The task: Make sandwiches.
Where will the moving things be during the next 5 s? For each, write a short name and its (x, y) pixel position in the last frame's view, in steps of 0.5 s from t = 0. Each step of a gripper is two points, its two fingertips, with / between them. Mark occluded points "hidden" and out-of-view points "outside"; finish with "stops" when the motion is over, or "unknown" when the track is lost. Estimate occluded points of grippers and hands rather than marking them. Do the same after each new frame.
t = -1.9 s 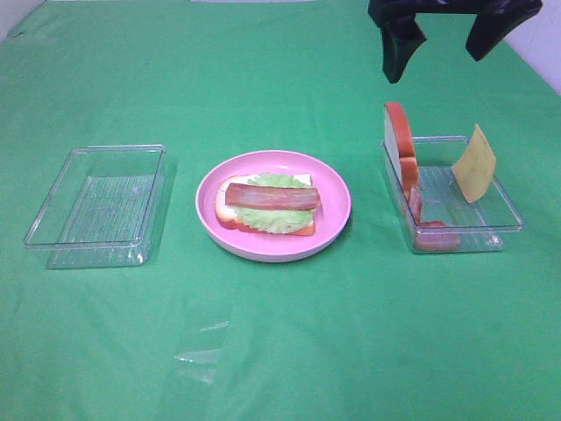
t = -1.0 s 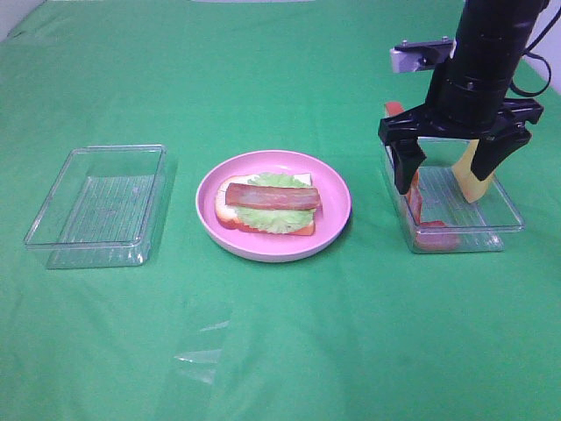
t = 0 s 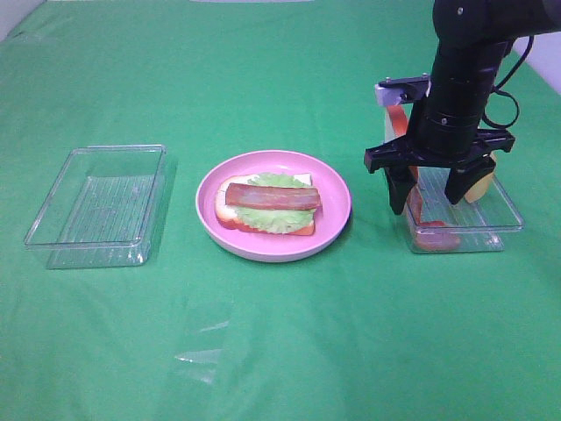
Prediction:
bacon strip: (426, 224) (428, 223) (430, 222) (434, 161) (439, 100) (330, 74) (243, 105) (239, 159) (256, 188) (268, 194) (274, 197)
black robot gripper: (397, 214)/(453, 203) (411, 208)/(441, 203) (425, 202)/(429, 202) (433, 140)/(437, 140) (441, 79)/(446, 79) (339, 54)/(344, 54) (245, 90)/(250, 90) (255, 146)/(260, 146) (279, 175)/(287, 173) (287, 177)/(301, 173) (264, 161)/(334, 140)

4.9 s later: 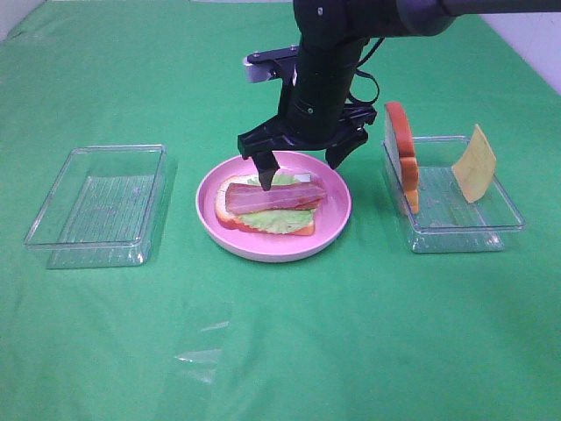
yellow cheese slice: (474, 166) (474, 166) (474, 166) (474, 166) (474, 166) (474, 166) (476, 166) (484, 144) (503, 76) (479, 28) (323, 41)
black robot gripper: (266, 190)/(333, 168) (268, 85)/(347, 65) (404, 26)/(488, 14) (475, 44)/(557, 41) (447, 135)/(517, 131) (448, 163)/(499, 159) (484, 161)/(487, 160) (490, 140)/(493, 139) (509, 69)/(513, 68) (484, 17)/(488, 17) (328, 29)/(332, 29)

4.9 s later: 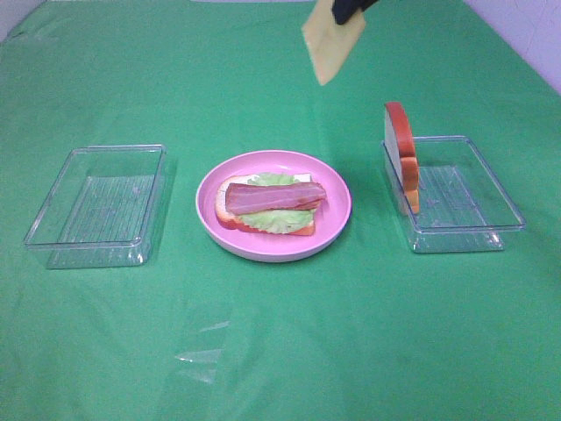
yellow cheese slice: (332, 37) (264, 65) (252, 150) (266, 195) (276, 200) stops
black robot gripper: (337, 24)/(342, 24) (264, 62)/(269, 62) (252, 148)/(257, 148) (277, 191)/(281, 190) (257, 168)/(323, 156) (289, 80)/(365, 63) (348, 59)/(427, 35) (357, 97)/(432, 73) (367, 135)/(437, 111) (378, 150)/(433, 131) (391, 149)/(424, 137)

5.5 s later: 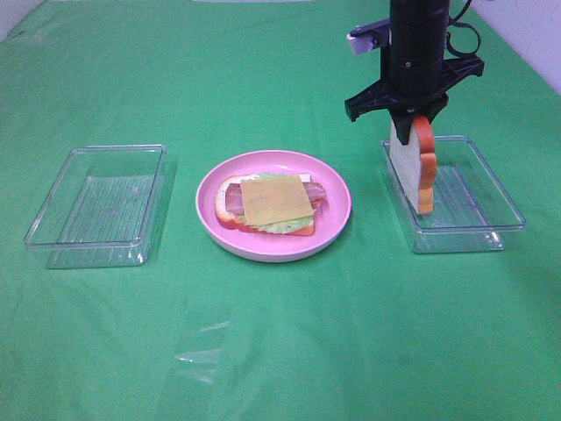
white bread slice: (413, 160) (425, 94) (380, 80) (290, 76) (267, 131) (258, 168) (260, 185) (268, 193) stops
black robot gripper: (404, 145)/(424, 135) (419, 77)/(441, 67) (379, 61)/(402, 53) (293, 55)/(318, 53) (271, 113)/(294, 111) (262, 149)/(285, 147) (269, 148)/(307, 147) (285, 128)/(343, 128) (341, 88)/(414, 80) (415, 92)/(494, 80) (498, 184)/(559, 175)

